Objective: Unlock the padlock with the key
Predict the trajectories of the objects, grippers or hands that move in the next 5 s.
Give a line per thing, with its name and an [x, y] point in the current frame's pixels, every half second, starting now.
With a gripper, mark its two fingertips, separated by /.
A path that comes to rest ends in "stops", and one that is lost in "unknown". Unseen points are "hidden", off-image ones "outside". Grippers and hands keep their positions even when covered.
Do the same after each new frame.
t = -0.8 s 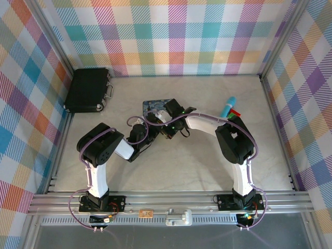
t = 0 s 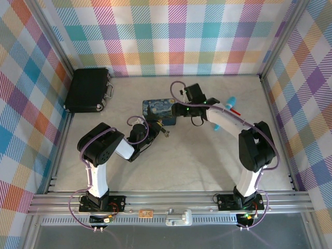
small black padlock: [162, 129] [161, 127] [158, 126] [155, 128] [153, 131] [159, 143] [165, 152] stops
silver keys on a ring: [167, 134] [166, 132] [163, 129] [160, 132] [158, 136] [160, 151] [164, 161] stops
robot's left gripper: [160, 125]/[160, 125] [159, 124]/[159, 124] [154, 122]/[154, 122] [147, 123]/[147, 123] [149, 126]/[149, 126] [158, 135]/[158, 135] [164, 147]/[165, 147] [153, 142]/[166, 139] [104, 119]/[123, 111] [95, 128]/[112, 122] [99, 127]/[115, 123]
robot's right gripper: [174, 111]/[184, 111] [170, 109]/[181, 111] [171, 110]/[180, 114] [171, 109]/[180, 114] [169, 103]/[184, 107] [178, 117]/[194, 118] [186, 124]/[203, 124] [205, 120]/[223, 120] [223, 121]/[241, 123] [222, 118]/[239, 119] [221, 117]/[239, 118]

